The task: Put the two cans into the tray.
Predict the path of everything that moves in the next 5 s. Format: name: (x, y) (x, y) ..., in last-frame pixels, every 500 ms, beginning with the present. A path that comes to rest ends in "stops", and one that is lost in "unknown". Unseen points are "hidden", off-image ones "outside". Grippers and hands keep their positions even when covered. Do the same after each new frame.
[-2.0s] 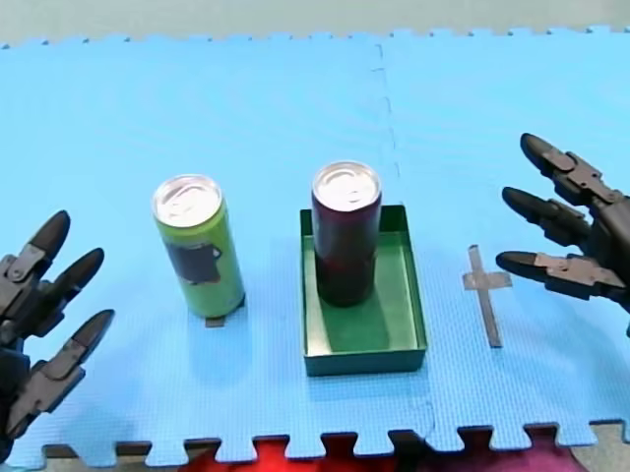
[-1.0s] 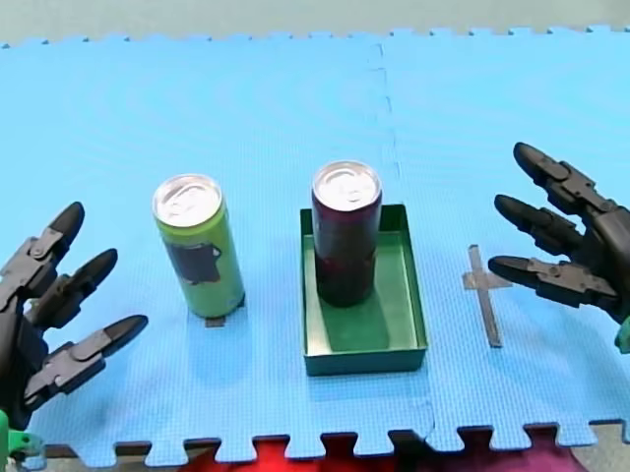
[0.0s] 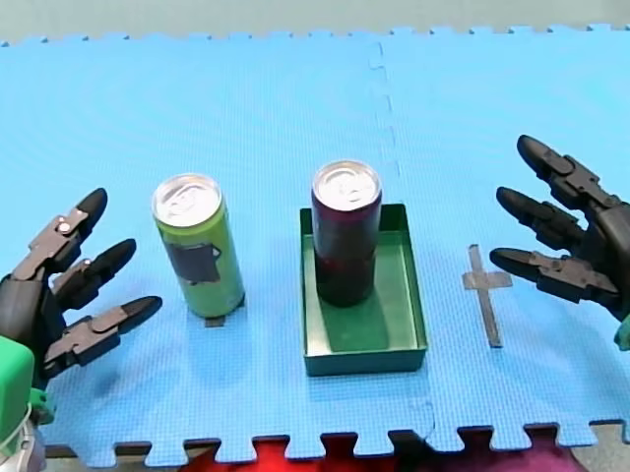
robot's left hand: (145, 263) (161, 251) (169, 244) (175, 240) (175, 240) (183, 249) (188, 253) (189, 254) (190, 252) (197, 245) (202, 242)
robot's right hand: (501, 222) (502, 220) (503, 217) (506, 212) (508, 208) (508, 207) (510, 205) stops

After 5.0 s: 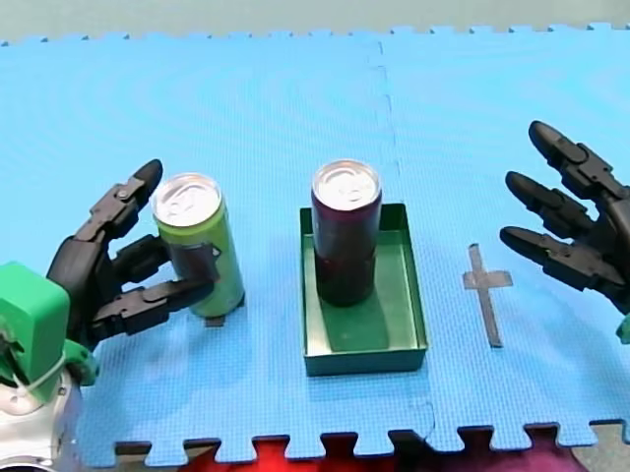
green can: (200, 246) (200, 245) (202, 243) (204, 245) (207, 249) (210, 253) (212, 254) (212, 253) (215, 249) (217, 247) (216, 239)
robot's left hand: (203, 241) (208, 236) (216, 230) (220, 235) (226, 244) (228, 248) (230, 249) (230, 251) (232, 245) (235, 240) (226, 228)
robot's right hand: (513, 203) (516, 202) (520, 202) (521, 202) (523, 201) (524, 200) (524, 201) (524, 201) (529, 197) (531, 195) (533, 194)

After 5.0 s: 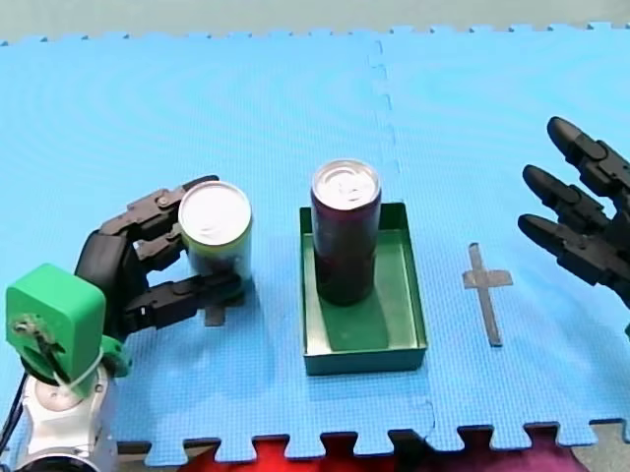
green can: (217, 239) (215, 237) (209, 234) (204, 228) (207, 233) (212, 239) (216, 235) (227, 235) (257, 235) (271, 236) (287, 237)
robot's left hand: (226, 228) (222, 226) (216, 222) (212, 214) (214, 220) (219, 225) (227, 220) (238, 221) (268, 221) (283, 225) (294, 226)
robot's right hand: (533, 194) (533, 192) (532, 193) (531, 198) (526, 206) (524, 213) stops

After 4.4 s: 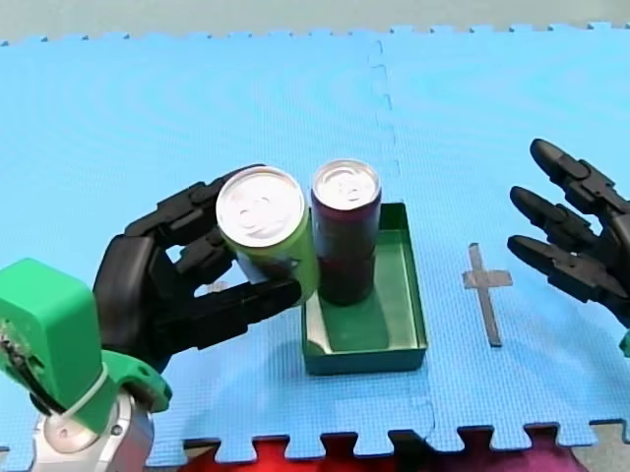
green can: (268, 236) (284, 237) (300, 238) (317, 240) (322, 240) (322, 235) (330, 236) (344, 242) (355, 246) (362, 252) (361, 258)
dark purple can: (345, 232) (346, 232) (346, 231) (349, 230) (350, 229) (350, 229) (352, 229) (359, 228) (363, 227) stops
robot's left hand: (279, 223) (290, 225) (305, 226) (325, 225) (330, 227) (328, 221) (332, 221) (347, 226) (362, 234) (371, 241) (368, 243)
robot's right hand: (520, 215) (521, 213) (519, 212) (523, 207) (524, 205) stops

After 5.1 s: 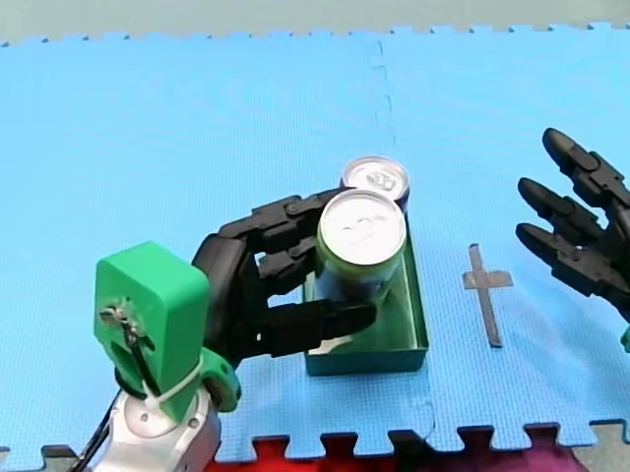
green can: (358, 259) (353, 258) (347, 258) (341, 264) (341, 272) stops
robot's left hand: (364, 243) (357, 242) (356, 240) (345, 250) (345, 263) stops

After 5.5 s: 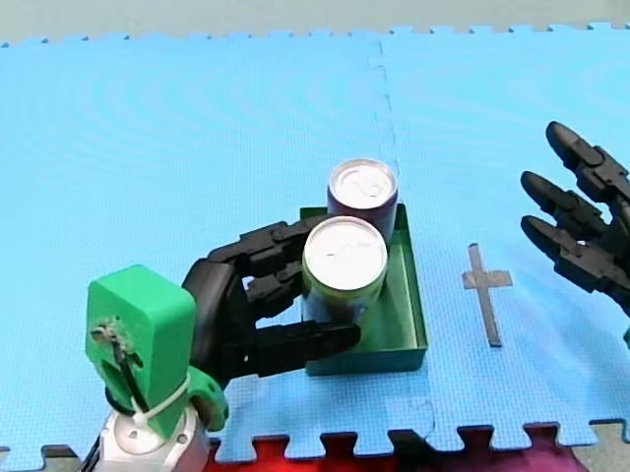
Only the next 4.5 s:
green can: (343, 279) (340, 284) (340, 287) (337, 292) (337, 297) (336, 300) (334, 300) (326, 294) (324, 293) (323, 287)
robot's left hand: (347, 266) (345, 270) (344, 273) (335, 275) (333, 279) (332, 282) (331, 284) (322, 279) (319, 278) (313, 273)
robot's right hand: (534, 196) (534, 197) (534, 198) (532, 199) (531, 202) (530, 207) (530, 207) (528, 209) (527, 212) (524, 212)

